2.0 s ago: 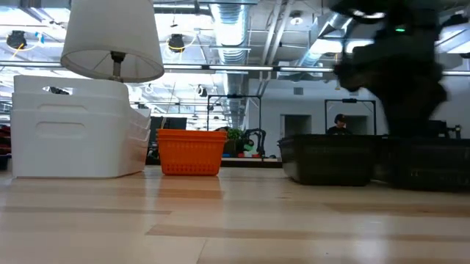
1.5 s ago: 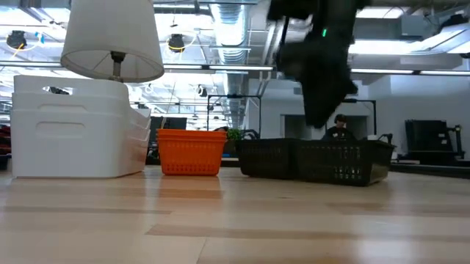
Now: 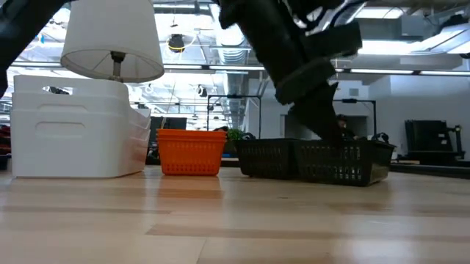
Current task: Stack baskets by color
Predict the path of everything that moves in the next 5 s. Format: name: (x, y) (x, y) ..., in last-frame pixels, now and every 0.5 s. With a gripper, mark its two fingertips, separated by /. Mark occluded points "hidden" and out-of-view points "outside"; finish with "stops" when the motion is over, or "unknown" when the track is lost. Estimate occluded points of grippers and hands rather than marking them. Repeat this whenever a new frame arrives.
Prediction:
black slotted basket: (344, 162) (348, 154) (329, 120) (283, 70) (258, 63) (249, 87) (258, 118) (259, 128) (259, 138) (259, 149) (259, 153)
stack of black slotted baskets: (274, 158) (267, 158) (258, 158) stops
robot's left gripper: (337, 137)/(342, 145) (339, 153)/(339, 154) (394, 69)/(394, 69) (290, 92)/(290, 92) (255, 22)/(255, 22) (258, 79)/(258, 79) (265, 112)/(265, 112) (264, 119)/(264, 119) (270, 116)/(270, 116) (269, 81)/(272, 78) outside

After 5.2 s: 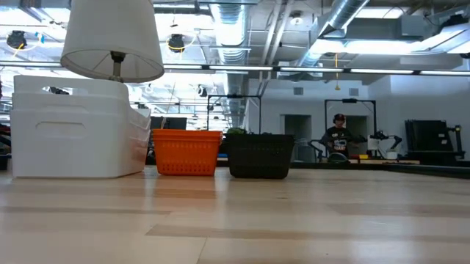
robot's left gripper: outside outside (105, 16)/outside (106, 14)/outside (114, 25)/(106, 7) (115, 26)/(107, 8) (116, 49)/(113, 34) (116, 58)/(114, 45) (116, 72)/(110, 58) (94, 45)/(71, 30) (97, 48)/(77, 30)
robot's right gripper: outside outside/(393, 4) (399, 43)/(397, 54) outside outside outside (416, 31)/(403, 47) (385, 76)/(378, 85) (371, 86)/(368, 93) stops

